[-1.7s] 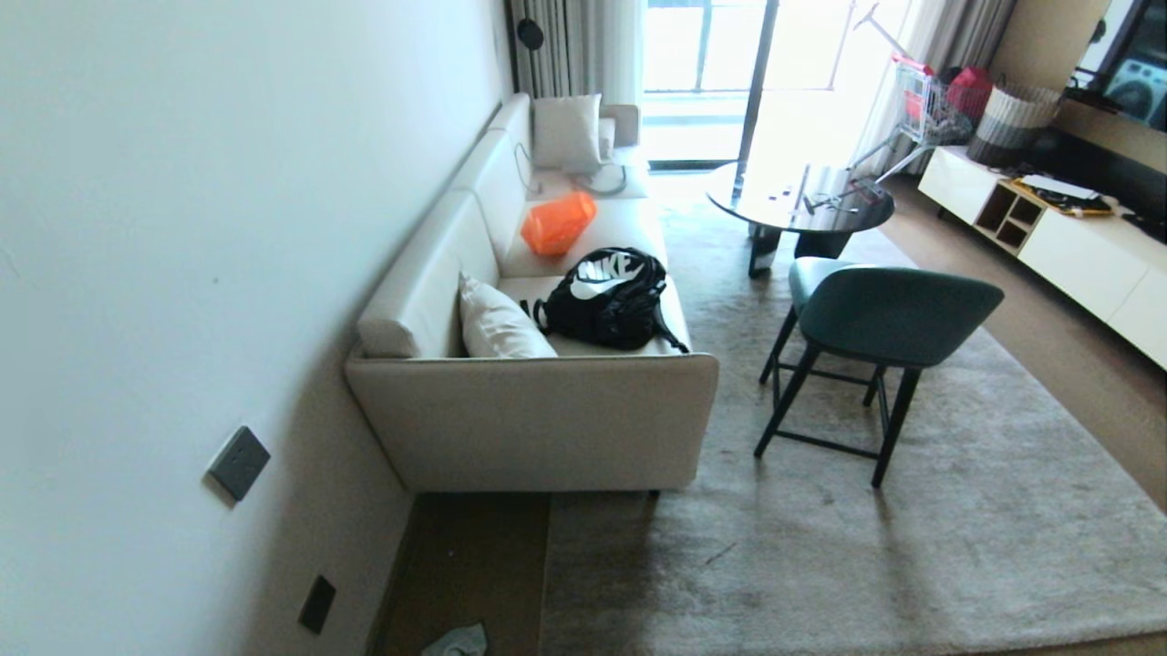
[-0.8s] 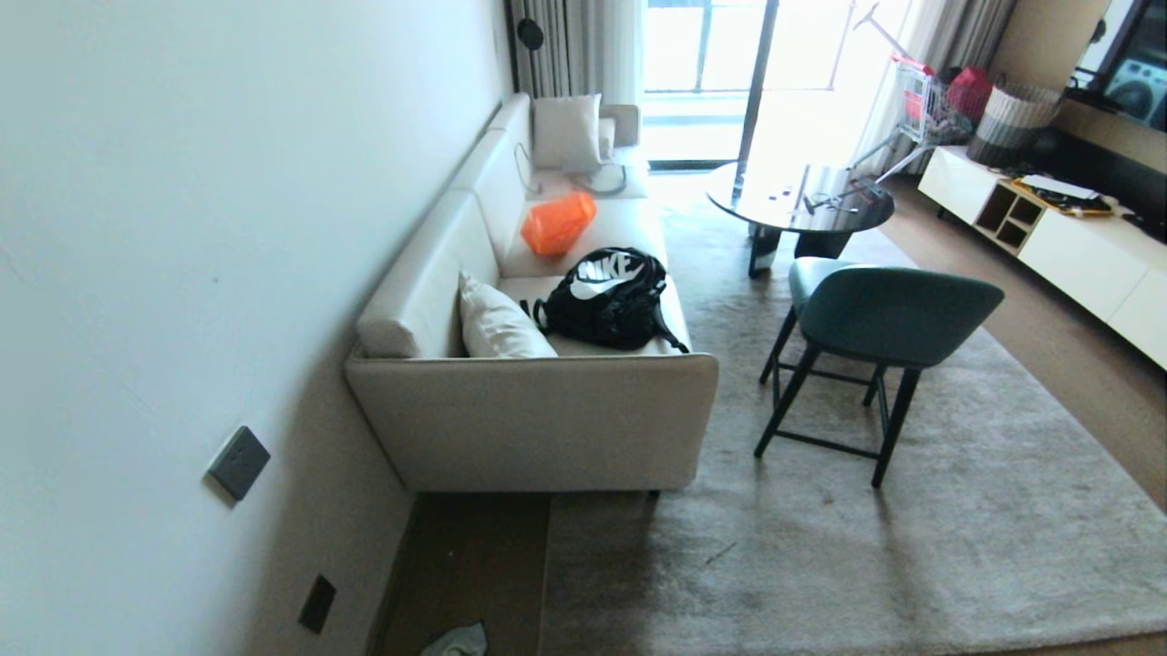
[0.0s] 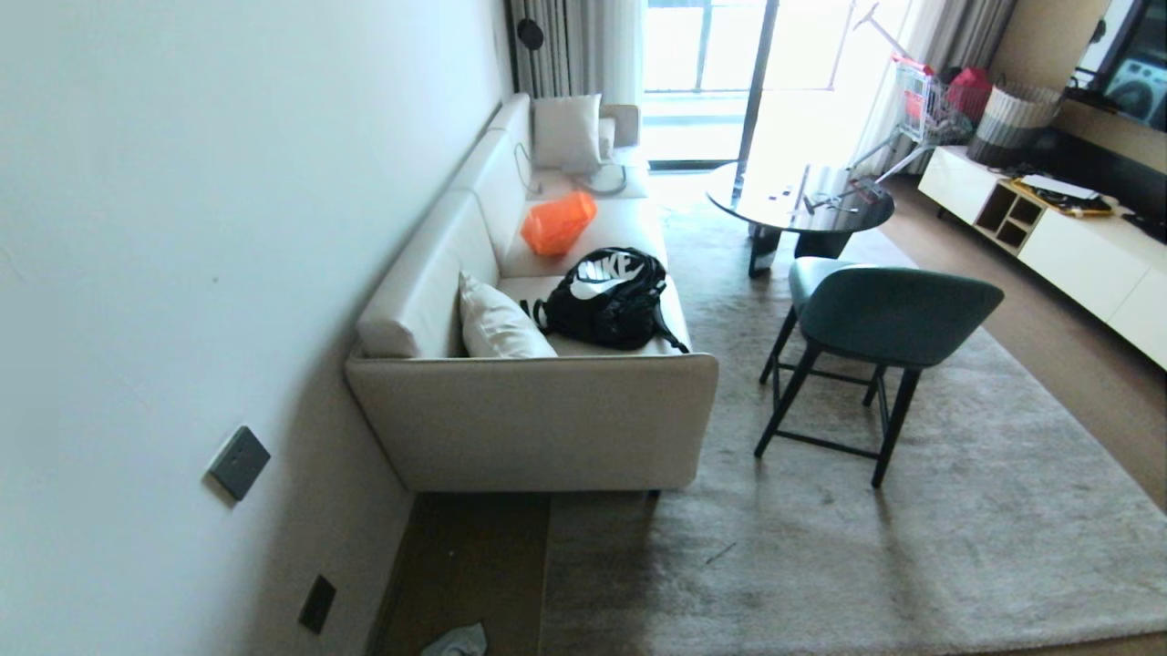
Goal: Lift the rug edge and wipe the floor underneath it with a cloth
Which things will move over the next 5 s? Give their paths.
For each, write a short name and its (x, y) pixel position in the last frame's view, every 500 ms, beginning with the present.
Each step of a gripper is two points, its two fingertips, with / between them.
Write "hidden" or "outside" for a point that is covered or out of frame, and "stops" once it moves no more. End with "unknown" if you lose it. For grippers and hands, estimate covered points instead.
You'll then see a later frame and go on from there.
light grey cloth: (454, 651) (453, 649) (451, 647) (448, 644) (444, 639) (437, 629) (429, 618) (421, 607) stops

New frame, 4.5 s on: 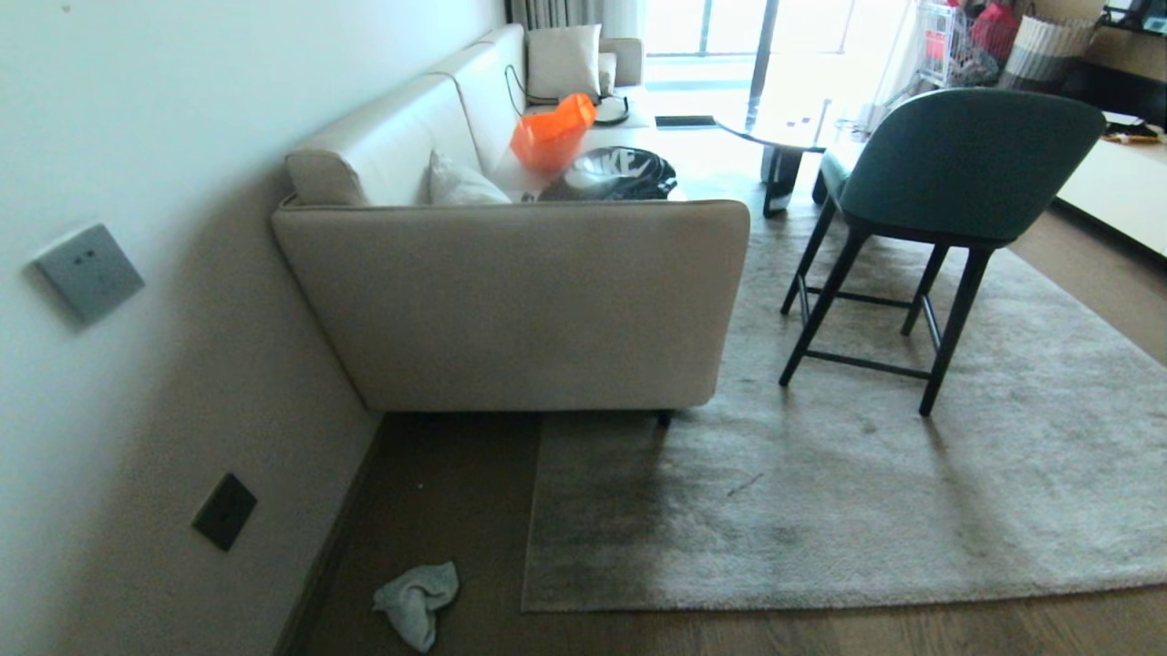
light grey cloth: (418, 601) (417, 600) (416, 600) (416, 600) (416, 599) (416, 586) (414, 559) (410, 533) (405, 508) (398, 484) (390, 461)

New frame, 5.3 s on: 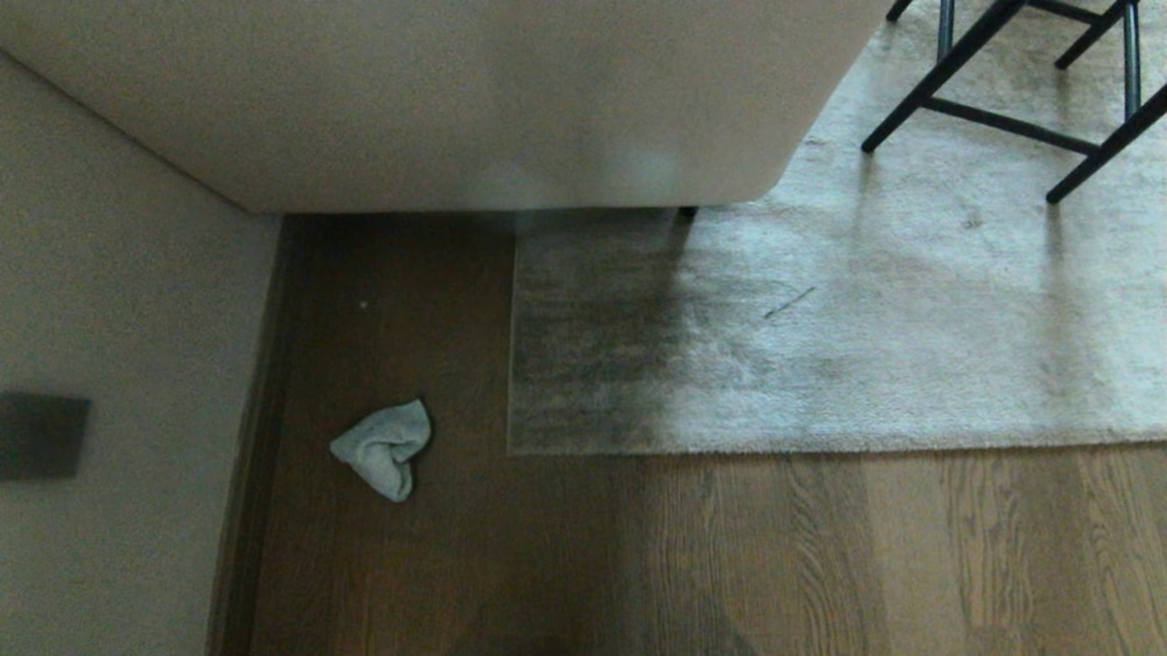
light grey cloth: (385, 446) (371, 426) (353, 406) (334, 387) (314, 368) (288, 352) stops

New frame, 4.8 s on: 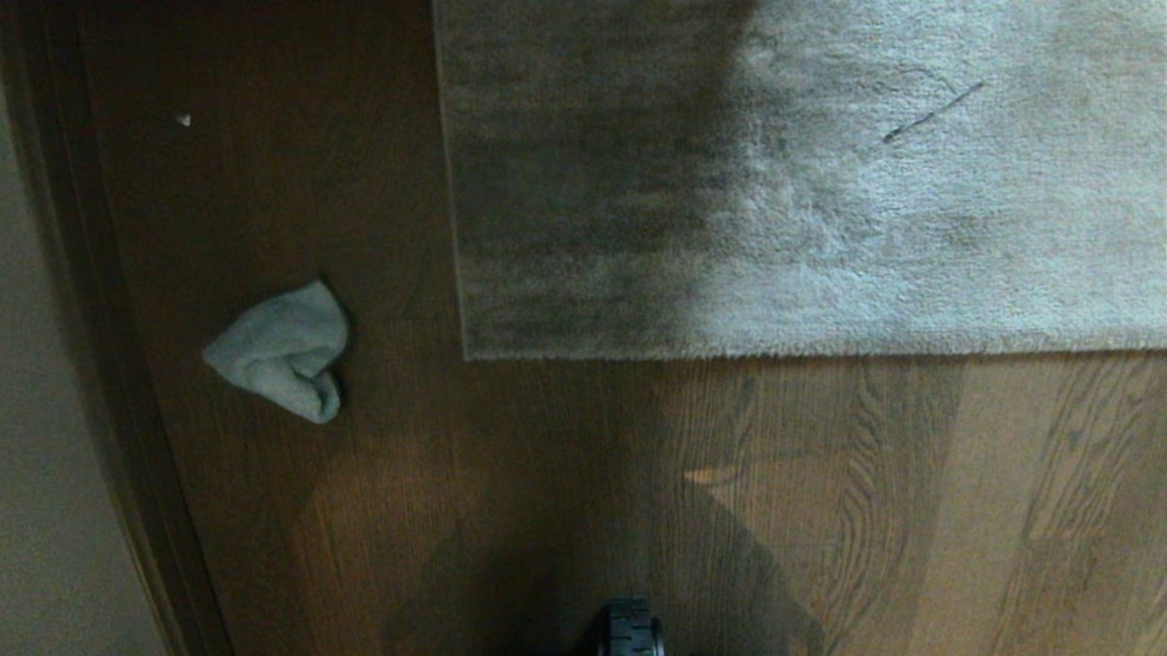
robot's left gripper: outside (31, 620)/(35, 621) (107, 467)/(110, 467) (160, 416)/(163, 415) (191, 401)/(194, 401) (181, 369)/(233, 365) (168, 352)/(259, 346) (176, 346)/(277, 339) (201, 338)/(299, 332) (218, 348)/(314, 344) (228, 380)/(319, 375)

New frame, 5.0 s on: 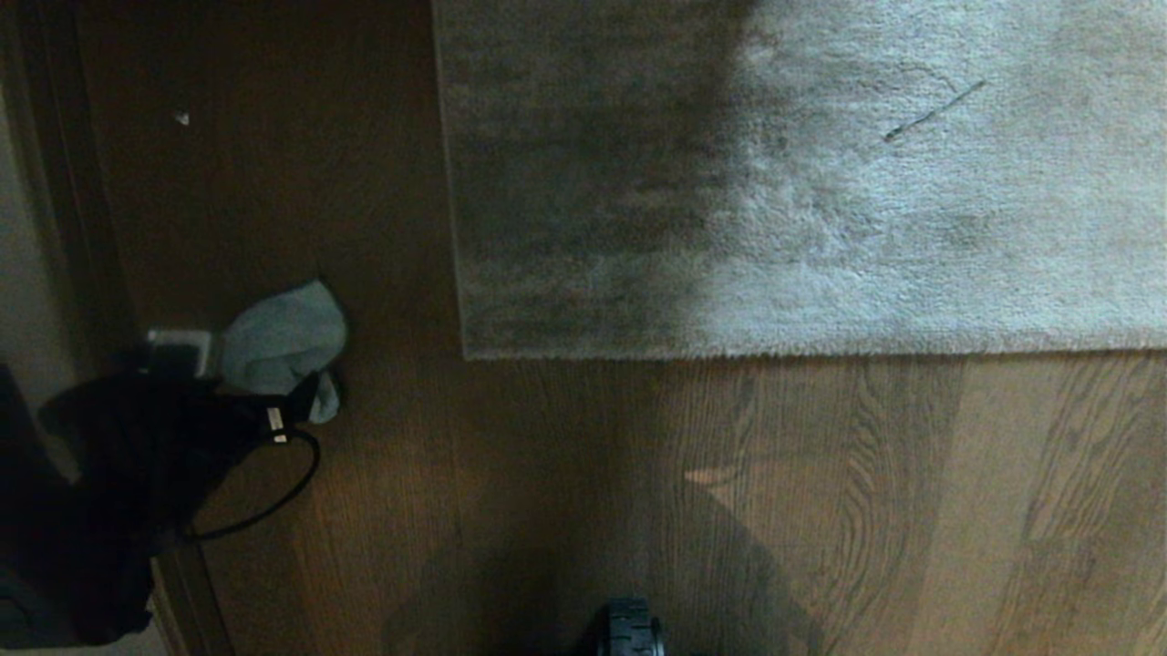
light grey cloth: (283, 350) (286, 346) (286, 338) (285, 341) (283, 358) (281, 376) (260, 392) (213, 405) (166, 418) (116, 472) (90, 583)
robot's left gripper: (228, 380)/(319, 375) (236, 367)/(323, 362) (236, 347)/(323, 342) (252, 342)/(312, 341) (272, 348)/(277, 348) (261, 369)/(266, 369) (245, 404)/(250, 403) (201, 403)/(206, 403) (146, 402)/(153, 402) (83, 474)/(90, 473) (50, 606)/(58, 606)

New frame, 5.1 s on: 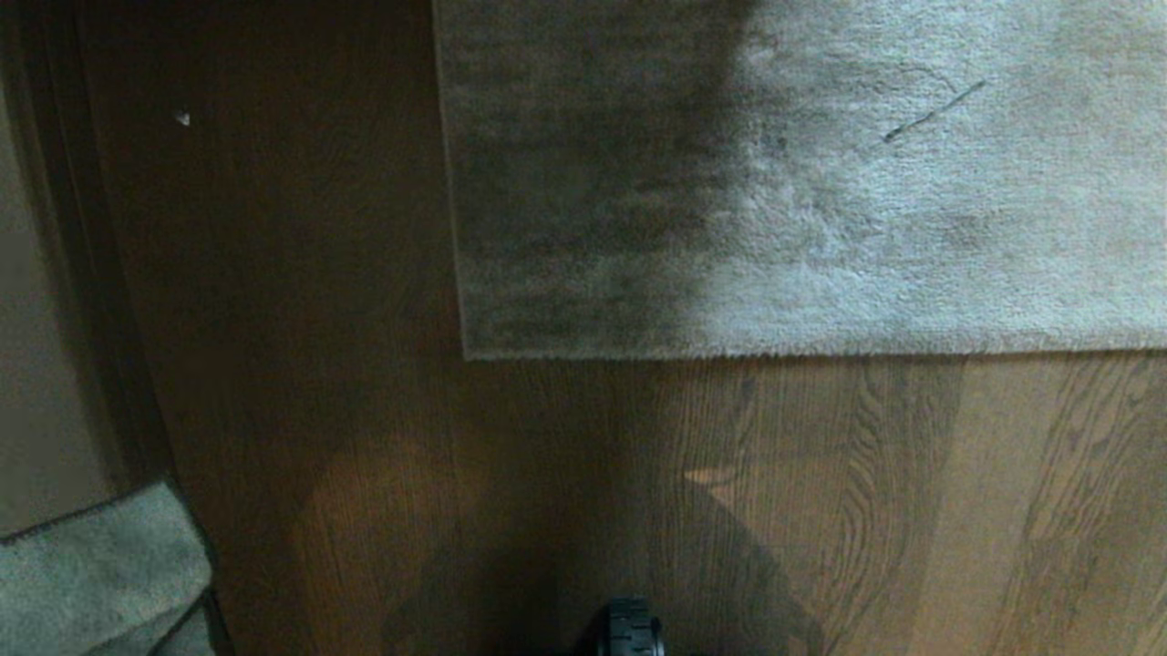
light grey cloth: (88, 598) (142, 642) (117, 648) stops
robot's left gripper: (53, 621)/(60, 621) outside outside outside stops
robot's right gripper: outside outside outside outside outside outside outside outside (1145, 546)/(1146, 543) (923, 608)/(923, 606) (818, 541)/(821, 540)

